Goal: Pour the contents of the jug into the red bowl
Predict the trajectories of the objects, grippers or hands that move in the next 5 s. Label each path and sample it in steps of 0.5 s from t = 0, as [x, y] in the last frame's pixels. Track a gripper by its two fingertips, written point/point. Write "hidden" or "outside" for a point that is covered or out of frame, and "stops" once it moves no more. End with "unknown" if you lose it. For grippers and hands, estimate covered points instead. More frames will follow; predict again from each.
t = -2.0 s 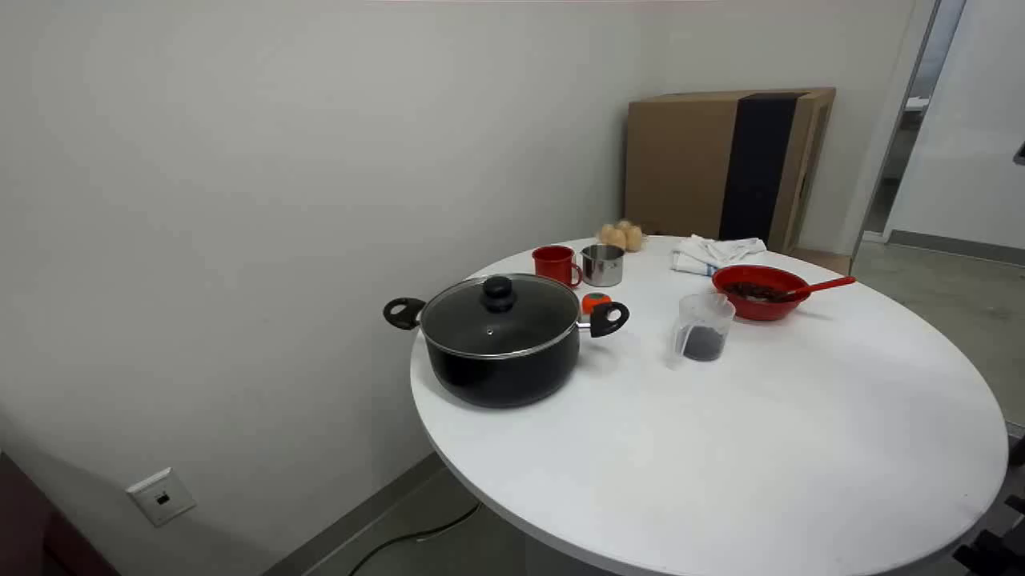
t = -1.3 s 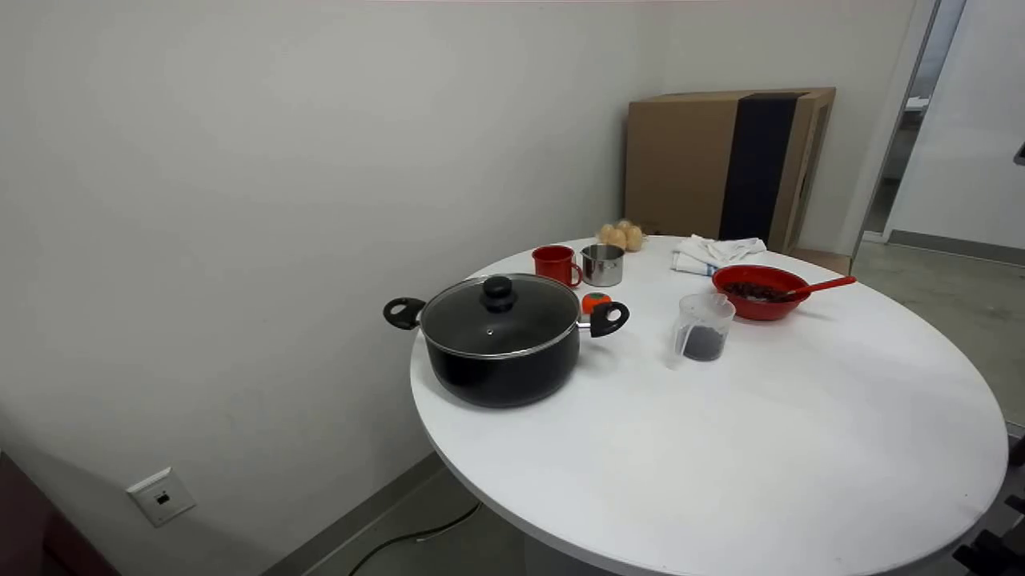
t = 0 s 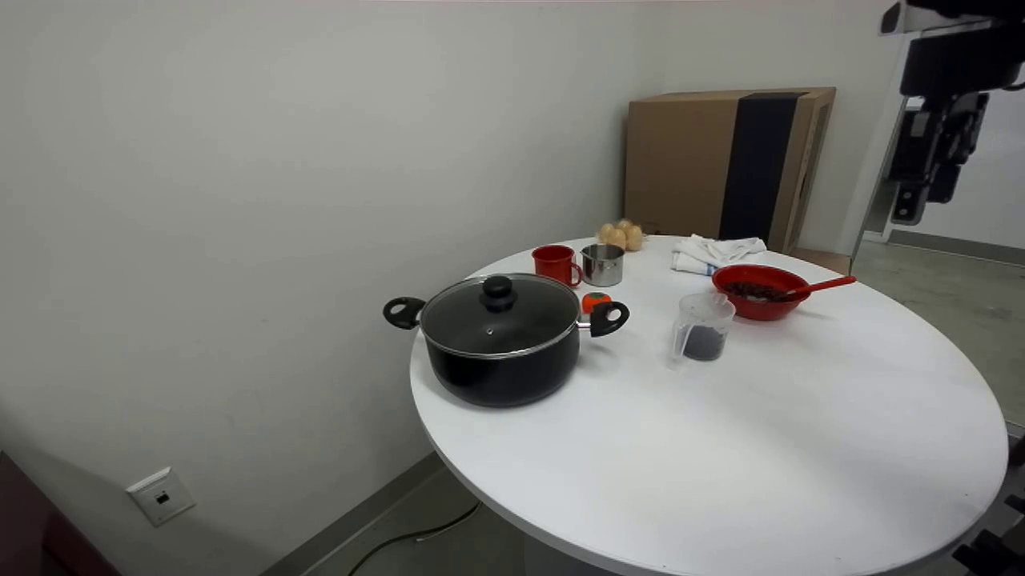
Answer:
gripper: [936, 201]/[906, 224] [873, 209]/[874, 244] [823, 187]/[854, 219] [823, 185]/[855, 217] [804, 173]/[842, 205] [748, 188]/[800, 215] [710, 237]/[760, 257] [678, 259]/[729, 274] [665, 293]/[720, 307] [681, 318]/[740, 331] [678, 333]/[737, 347]

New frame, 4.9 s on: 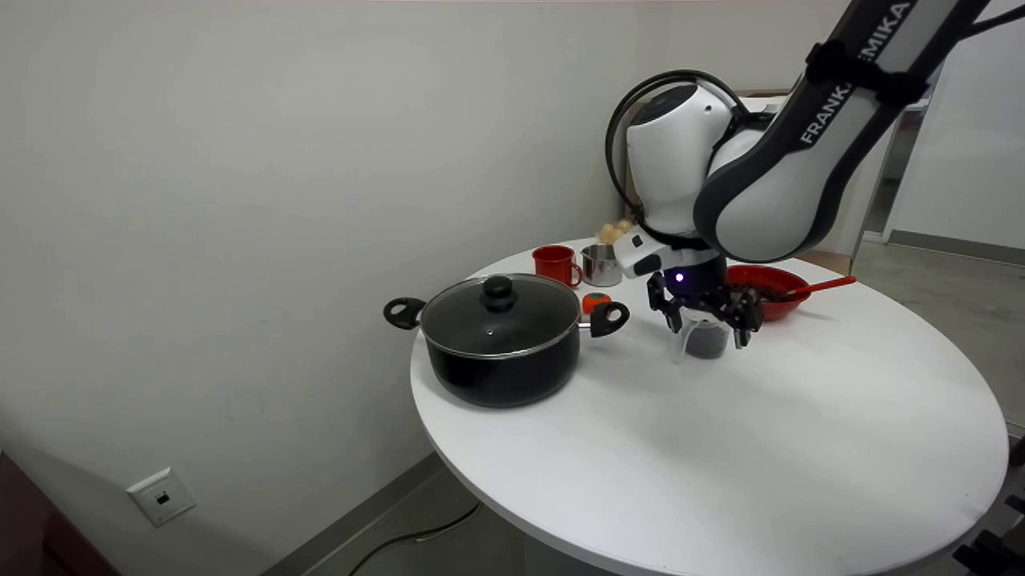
clear plastic measuring jug: [705, 326] [706, 326] [708, 325] [709, 325] [708, 325] [703, 322] [705, 323] [706, 322] [707, 321] [712, 298] [727, 244]
gripper: [679, 331]/[738, 344] [673, 329]/[731, 343] [662, 311]/[717, 328] [655, 305]/[705, 323] [666, 324]/[698, 337] [678, 324]/[690, 329] [668, 311]/[708, 326] [673, 311]/[704, 323] [681, 315]/[695, 320] [687, 294]/[700, 300] [698, 216]/[712, 220]

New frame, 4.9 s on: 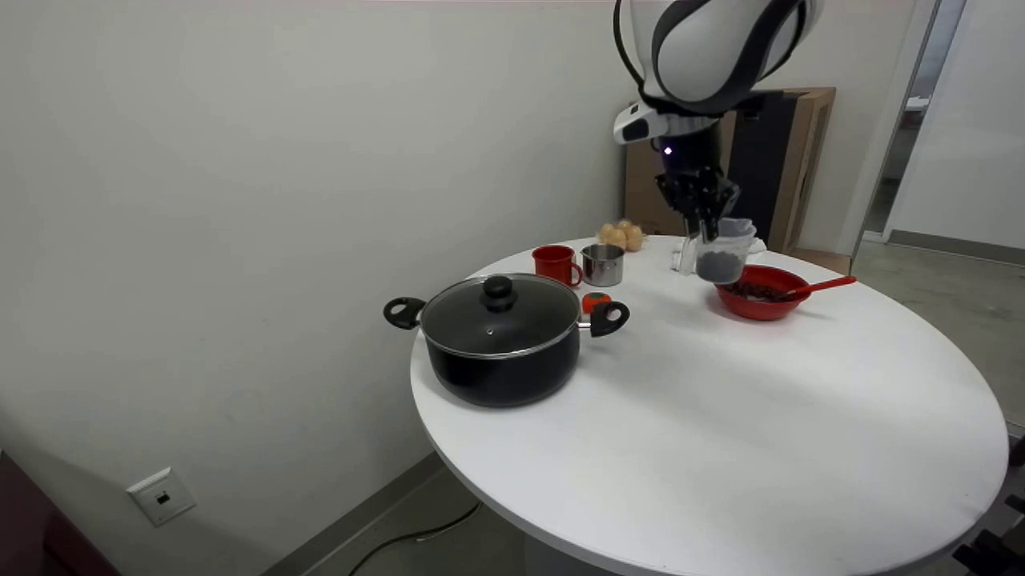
clear plastic measuring jug: [721, 251] [746, 225] [757, 211] [749, 216] [741, 219] [742, 222] [748, 228] [751, 235] [748, 232] [735, 230] [725, 225]
gripper: [695, 237]/[709, 241] [718, 192]/[732, 194] [756, 184]/[767, 186] [749, 192]/[760, 193] [725, 193]/[738, 194] [732, 198]/[744, 199] [745, 200]/[759, 202] [754, 208]/[768, 212] [759, 207]/[770, 211] [744, 205]/[753, 209] [739, 201]/[747, 204]

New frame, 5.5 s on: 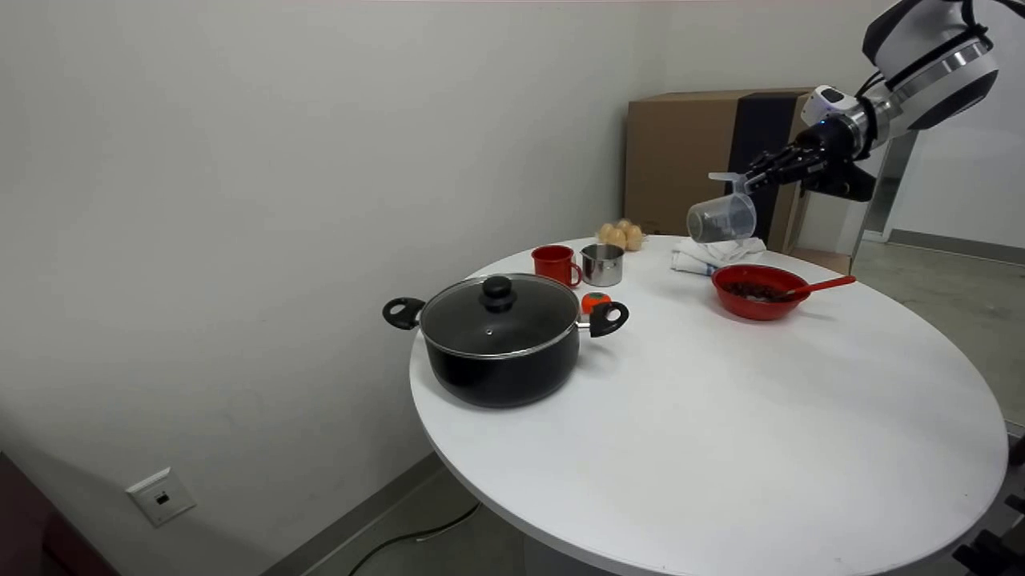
clear plastic measuring jug: [722, 216] [718, 207] [717, 200] [711, 197] [714, 196] [739, 192] [739, 184] [723, 171] [718, 167] [713, 162] [710, 163]
gripper: [737, 194]/[746, 196] [737, 184]/[745, 187] [738, 181]/[746, 183] [728, 179]/[737, 180] [731, 179]/[739, 179] [760, 174]/[769, 174] [760, 165]/[769, 165] [743, 156]/[751, 155] [740, 154]/[748, 153] [734, 149]/[742, 147] [730, 153]/[739, 149]

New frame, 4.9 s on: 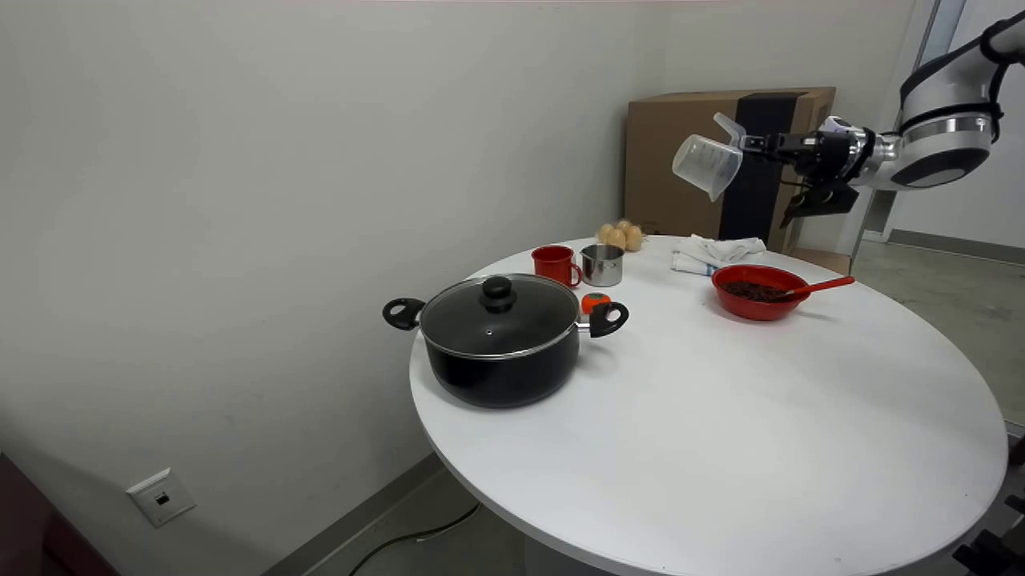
clear plastic measuring jug: [710, 163] [708, 166] [681, 171] [661, 198] [661, 237] [705, 260] [728, 268] [713, 258] [687, 237] [691, 256] [695, 281]
gripper: [730, 153]/[739, 149] [731, 155]/[739, 150] [697, 150]/[705, 145] [648, 168]/[656, 163] [646, 212]/[656, 207] [682, 233]/[693, 228] [704, 253]/[716, 251] [686, 252]/[698, 253] [656, 214]/[666, 219] [670, 231]/[680, 237] [670, 268]/[681, 274]

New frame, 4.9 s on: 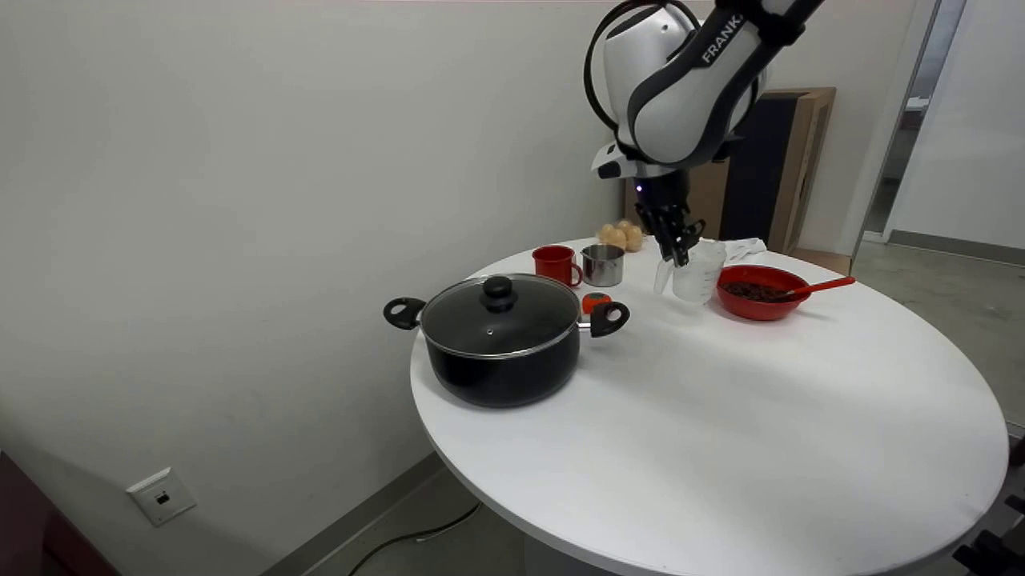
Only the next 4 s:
clear plastic measuring jug: [694, 272] [697, 301] [700, 311] [704, 316] stops
gripper: [670, 259]/[680, 264] [674, 287]/[686, 292] [677, 300]/[690, 305] [676, 308]/[698, 314] [648, 271]/[695, 285] [678, 189]/[719, 205] [727, 146]/[753, 156] [731, 128]/[731, 140] [747, 96]/[729, 113]

